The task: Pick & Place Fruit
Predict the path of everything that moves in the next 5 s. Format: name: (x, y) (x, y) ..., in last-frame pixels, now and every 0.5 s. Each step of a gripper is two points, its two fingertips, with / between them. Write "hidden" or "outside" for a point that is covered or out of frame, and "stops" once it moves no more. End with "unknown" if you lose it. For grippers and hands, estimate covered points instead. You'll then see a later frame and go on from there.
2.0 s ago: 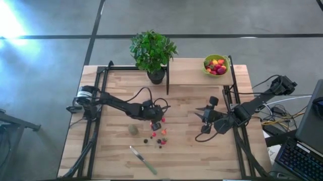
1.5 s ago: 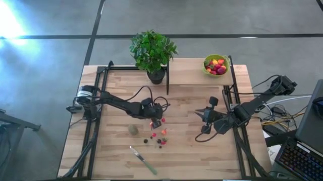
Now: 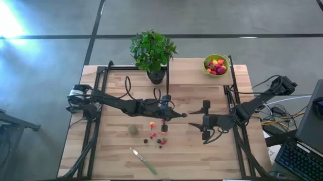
dark blackberry: (184, 115) (188, 116) (190, 116) (190, 116) hidden hidden hidden hidden hidden hidden (212, 67)
robot's left gripper: (181, 114)/(181, 114) (186, 115)/(186, 115) (187, 115)/(187, 115) (187, 115)/(187, 115) (186, 112)/(185, 120) (185, 111)/(184, 121) (184, 112)/(183, 121) (184, 112)/(183, 121) (184, 112)/(183, 121) (183, 112)/(183, 122) (175, 119)/(173, 128)
robot's right gripper: (189, 123)/(189, 114) (188, 120)/(188, 111) (188, 118)/(188, 113) (188, 118)/(188, 113) (191, 110)/(191, 106) (208, 74)/(211, 71) (214, 65)/(217, 63) (213, 64)/(216, 62) (212, 65)/(216, 62) (207, 64)/(212, 60) (198, 85)/(200, 81)

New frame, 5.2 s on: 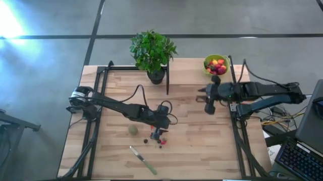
red berry: hidden hidden (163, 120) (163, 120) (163, 120) (165, 119) (179, 119) (185, 116) (185, 114) (185, 112) (185, 111)
robot's left gripper: (171, 121)/(169, 130) (166, 115)/(164, 124) (165, 114)/(163, 122) (165, 116)/(164, 124) (165, 117)/(164, 122) (165, 117)/(165, 121) (182, 117)/(181, 121) (189, 112)/(187, 117) (188, 110)/(187, 115) (188, 108)/(186, 113) (188, 107)/(186, 112)
robot's right gripper: (197, 95)/(198, 91) (194, 103)/(195, 99) (194, 103)/(194, 100) (194, 103)/(194, 100) (193, 104)/(195, 100) (188, 114)/(188, 111) (189, 118)/(189, 117) (192, 118)/(192, 115) (188, 116)/(188, 111) (184, 110)/(185, 102) (181, 109)/(182, 104)

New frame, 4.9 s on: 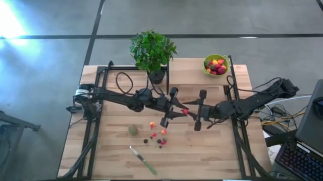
red berry: (185, 111) (185, 112) (185, 111) (192, 94) (204, 68) (210, 59) (212, 61) stops
robot's left gripper: (188, 107)/(186, 112) (188, 107)/(186, 112) (188, 106)/(186, 113) (186, 88)/(188, 100) (185, 85)/(188, 95) (185, 90)/(187, 100) stops
robot's right gripper: (181, 110)/(182, 104) (182, 109)/(182, 107) (182, 108)/(182, 108) (193, 92)/(193, 92) (210, 66)/(210, 66) (219, 61)/(219, 61) (220, 65)/(220, 65) (222, 63)/(223, 63) (219, 62)/(223, 58) (208, 60)/(211, 57) (199, 72)/(200, 70)

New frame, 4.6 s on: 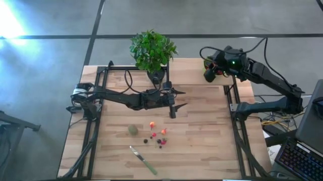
robot's left gripper: (184, 92)/(186, 102) (184, 92)/(186, 102) (184, 93)/(186, 102) (170, 106)/(170, 115) (156, 115)/(158, 124) (153, 116)/(155, 125) (150, 116)/(155, 123) (150, 117)/(155, 124) (151, 120)/(156, 127) stops
robot's right gripper: (204, 61)/(207, 58) (196, 77)/(197, 76) (193, 102)/(193, 101) (195, 112)/(195, 112) stops

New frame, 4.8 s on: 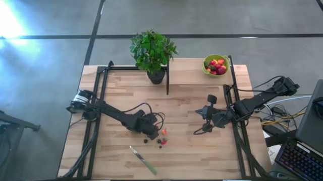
orange-yellow cherry: hidden hidden (170, 122) (176, 119) (181, 114) (183, 111) (183, 108) (184, 108) stops
robot's left gripper: (152, 121)/(155, 126) (152, 123)/(154, 126) (160, 121)/(162, 124) (177, 115)/(178, 120) (182, 111)/(182, 116) (183, 107)/(184, 112) (184, 105)/(184, 109) (184, 103)/(184, 108) stops
robot's right gripper: (196, 111)/(196, 111) (196, 111)/(196, 111) (192, 113)/(192, 113) (189, 120)/(189, 119) (187, 121)/(187, 117) (185, 116)/(186, 111) (185, 114)/(185, 109) (185, 113)/(185, 107) (185, 112)/(185, 106) (185, 110)/(185, 108) (185, 109)/(185, 109)

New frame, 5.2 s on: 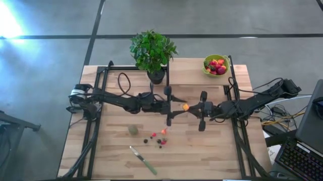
orange-yellow cherry: (186, 107) (195, 88) hidden hidden hidden (219, 62) stops
robot's left gripper: (186, 101)/(186, 109) (184, 98)/(185, 109) (183, 100)/(184, 110) (182, 101)/(183, 111) (181, 101)/(183, 111) (181, 101)/(183, 111) (181, 102)/(183, 112) (176, 110)/(176, 120) (161, 125)/(160, 134) (157, 127)/(158, 136) (155, 128)/(156, 137)
robot's right gripper: (185, 109)/(185, 109) (196, 90)/(196, 90) (214, 67)/(214, 67) (221, 65)/(221, 65) (224, 66)/(224, 66) (223, 67)/(225, 65) (218, 66)/(221, 63) (209, 89)/(209, 87) (203, 103)/(203, 102) (199, 106)/(200, 103) (199, 105)/(201, 101)

